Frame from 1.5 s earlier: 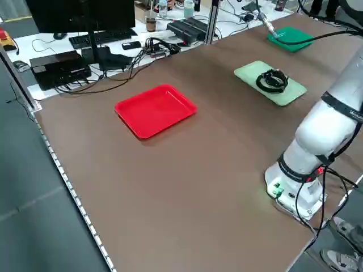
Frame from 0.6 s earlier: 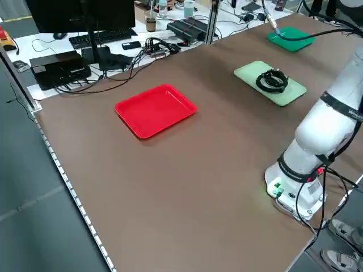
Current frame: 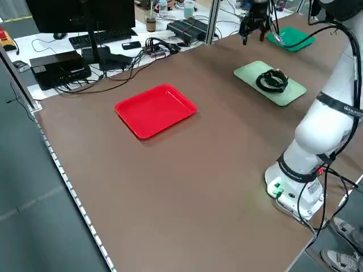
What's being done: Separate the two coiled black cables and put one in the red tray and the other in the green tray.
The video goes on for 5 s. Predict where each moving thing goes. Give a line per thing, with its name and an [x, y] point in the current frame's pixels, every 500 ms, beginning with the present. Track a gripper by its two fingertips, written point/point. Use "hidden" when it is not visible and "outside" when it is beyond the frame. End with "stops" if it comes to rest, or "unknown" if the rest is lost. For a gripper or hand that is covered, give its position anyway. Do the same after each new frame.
large coiled black cable: [271, 82] [271, 82] [271, 82] [271, 82] [272, 83] [272, 83] [272, 83] [272, 83] [272, 82] [272, 82] [273, 72]
small coiled black cable: [276, 78] [276, 78] [276, 78] [276, 78] [276, 79] [276, 79] [276, 79] [276, 79] [276, 79] [276, 78] [276, 69]
black robot gripper: [244, 44]/[261, 41] [248, 60]/[266, 57] [252, 76]/[271, 72] [255, 84]/[272, 80] [256, 86]/[271, 83] [258, 85]/[271, 82] [259, 83]/[271, 81] [261, 81]/[271, 79] [261, 82]/[270, 80] [260, 82]/[269, 81] [262, 72]/[270, 71]

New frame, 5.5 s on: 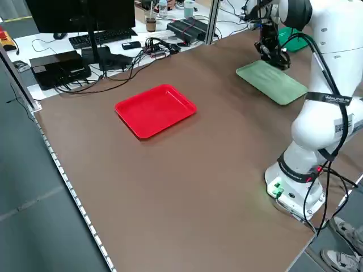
large coiled black cable: [275, 57] [280, 40] [285, 24] [288, 13] [289, 12] [289, 11] [281, 17] [273, 23] [254, 30] [222, 42] [198, 65]
small coiled black cable: [276, 54] [281, 38] [286, 22] [290, 12] [291, 12] [292, 11] [295, 15] [299, 19] [299, 26] [296, 35] [296, 39]
black robot gripper: [266, 55]/[273, 53] [273, 39]/[279, 37] [279, 23]/[285, 21] [283, 13]/[289, 12] [283, 12]/[290, 11] [284, 11]/[290, 10] [272, 16]/[278, 15] [261, 21]/[267, 20] [241, 28]/[247, 26] [209, 40]/[214, 38] [183, 62]/[189, 60]

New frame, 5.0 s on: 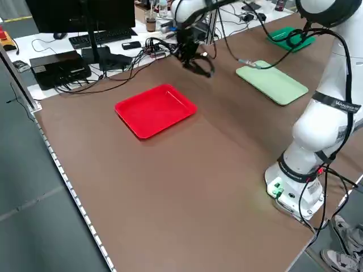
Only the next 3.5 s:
large coiled black cable: [198, 65] [173, 82] [163, 92] [157, 101] [151, 109] stops
black robot gripper: [183, 62]/[189, 60] [158, 81]/[163, 78] [148, 83]/[157, 80] [142, 82]/[156, 76] [137, 80]/[155, 73] outside outside outside

